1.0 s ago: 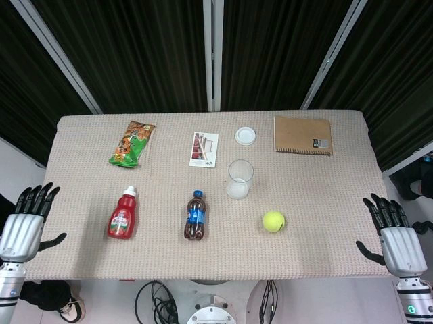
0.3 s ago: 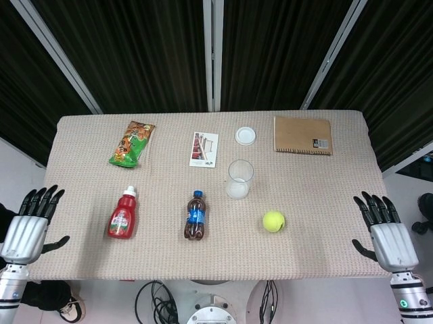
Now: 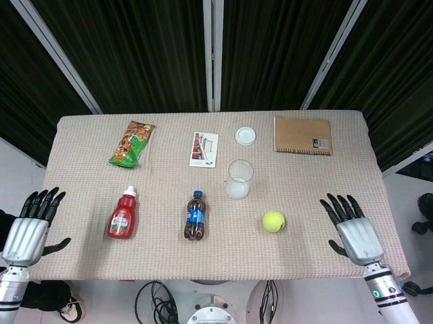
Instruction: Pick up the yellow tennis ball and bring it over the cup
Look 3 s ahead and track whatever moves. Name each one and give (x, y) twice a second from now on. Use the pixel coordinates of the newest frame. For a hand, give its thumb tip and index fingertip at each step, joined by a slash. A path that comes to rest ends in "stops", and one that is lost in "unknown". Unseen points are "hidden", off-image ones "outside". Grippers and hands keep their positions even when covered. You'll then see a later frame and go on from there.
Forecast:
yellow tennis ball: (273, 221) (273, 221) (273, 221) (281, 210) (263, 179) (247, 167) (235, 171)
left robot hand: (70, 239)/(65, 192) (66, 240)/(60, 193) (62, 240)/(54, 193) (62, 242)/(53, 194) (60, 244)/(53, 196) (60, 244)/(52, 197) (57, 243)/(48, 196)
right robot hand: (329, 241)/(320, 200) (288, 235)/(272, 200) (276, 235)/(260, 202) (283, 221)/(274, 198) (267, 191)/(255, 167) (251, 179)/(239, 153) (246, 182)/(227, 144)

